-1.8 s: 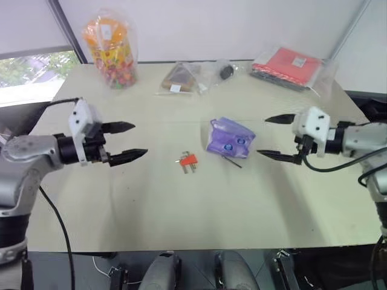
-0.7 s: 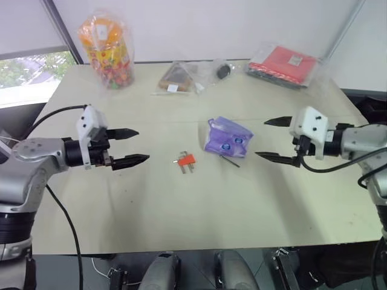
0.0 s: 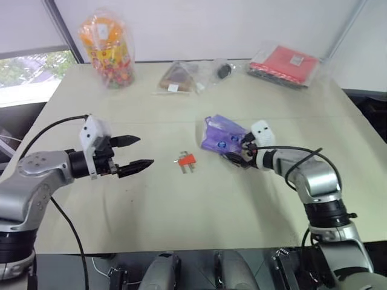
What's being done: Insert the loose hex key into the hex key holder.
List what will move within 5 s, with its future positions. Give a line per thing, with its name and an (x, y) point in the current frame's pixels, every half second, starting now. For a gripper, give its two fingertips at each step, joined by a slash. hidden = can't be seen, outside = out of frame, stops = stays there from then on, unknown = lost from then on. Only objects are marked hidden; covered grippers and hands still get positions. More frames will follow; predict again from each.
purple tissue pack: (225, 135) (218, 125) (218, 125) (218, 124) (218, 124) (240, 122) (261, 119) (267, 118) stops
left gripper: (141, 139)/(154, 161) (141, 141)/(156, 163) (142, 142)/(157, 164) (143, 143)/(157, 164) (144, 143)/(158, 165) (145, 142)/(159, 164) (146, 141)/(161, 163) (150, 143)/(164, 165) (148, 141)/(162, 164) (145, 139)/(160, 161) (144, 138)/(158, 160)
right gripper: (233, 133)/(221, 154) (230, 128)/(223, 141) (229, 126)/(221, 138) (227, 123)/(220, 136) (226, 124)/(223, 133) (261, 119)/(258, 127) (296, 114)/(293, 121) (305, 114)/(303, 118) (266, 118)/(264, 121) (233, 124)/(231, 126) (222, 127)/(214, 147)

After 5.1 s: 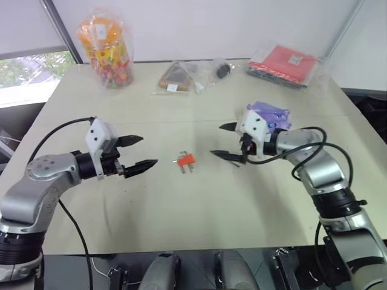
orange hex key holder: (186, 161) (186, 161) (184, 161) (181, 163) (180, 163) (182, 153) (196, 107) (185, 91) (178, 92) (175, 96) (174, 98)
left gripper: (144, 138)/(158, 160) (141, 140)/(156, 163) (139, 142)/(155, 165) (138, 142)/(154, 164) (138, 142)/(154, 164) (140, 138)/(155, 160) (142, 116)/(158, 137) (163, 91)/(177, 110) (171, 89)/(184, 106) (174, 87)/(187, 105) (177, 91)/(187, 104)
right gripper: (219, 127)/(210, 151) (206, 139)/(199, 163) (198, 142)/(191, 165) (190, 147)/(183, 171) (187, 153)/(181, 169) (188, 148)/(184, 158) (203, 102)/(201, 113) (192, 86)/(191, 96) (185, 86)/(185, 97) (183, 91)/(183, 102) (182, 93)/(182, 104)

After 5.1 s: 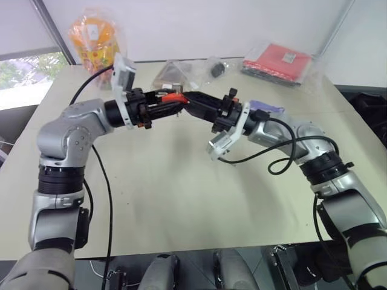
orange hex key holder: (174, 98) (175, 98) (174, 101) (171, 107) (171, 112) (171, 113) (172, 115) (172, 115) (175, 114) (177, 107) (177, 99)
silver hex key: (229, 159) (229, 159) (229, 159) (229, 159) (229, 159) (229, 159) (229, 159) (229, 159) (230, 116) (215, 58) (199, 47)
left gripper: (178, 92)/(187, 104) (184, 98)/(187, 101) (183, 102)/(186, 104) (180, 107)/(183, 110) (180, 112)/(183, 115) (180, 113)/(183, 116) (181, 115)/(183, 117) (181, 115)/(184, 118) (183, 114)/(186, 117) (184, 107)/(187, 109) (185, 98)/(187, 100)
right gripper: (182, 93)/(182, 104) (185, 96)/(184, 105) (201, 99)/(199, 108) (225, 114)/(222, 122) (229, 144)/(226, 150) (221, 154)/(218, 159) (223, 154)/(221, 159) (223, 155)/(221, 158) (229, 109)/(227, 112) (216, 48)/(213, 50) (200, 35)/(197, 37)

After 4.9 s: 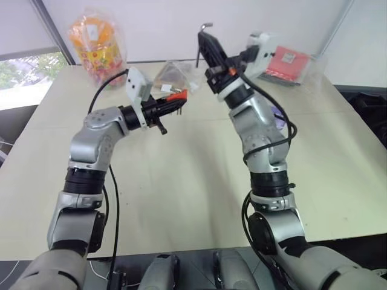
silver hex key: (201, 43) (191, 62) (190, 63) stops
right gripper: (202, 31)/(199, 33) (190, 51)/(187, 53) (189, 53)/(186, 56) stops

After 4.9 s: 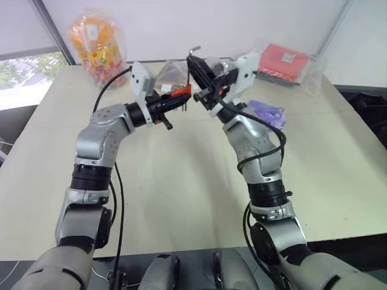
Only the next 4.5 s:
orange hex key holder: (181, 95) (181, 95) (182, 93) (182, 92) (188, 98) (202, 123) (204, 143) (203, 158) stops
silver hex key: (190, 65) (190, 65) (192, 66) (191, 85) (198, 96) (211, 123) (212, 143) (208, 158) stops
left gripper: (188, 93)/(191, 95) (189, 93)/(192, 95) (189, 91)/(192, 93) (189, 90)/(192, 92) (195, 97)/(198, 99) (209, 123)/(212, 125) (210, 141)/(213, 143) (208, 152)/(212, 155) (181, 135)/(190, 145) (160, 121)/(173, 138)
right gripper: (190, 55)/(187, 57) (189, 55)/(186, 57) (190, 56)/(187, 59) (201, 57)/(182, 64) (229, 89)/(214, 107) (236, 124)/(225, 145) (246, 135)/(236, 157) (256, 138)/(245, 161) (256, 138)/(247, 161) (257, 138)/(249, 161)

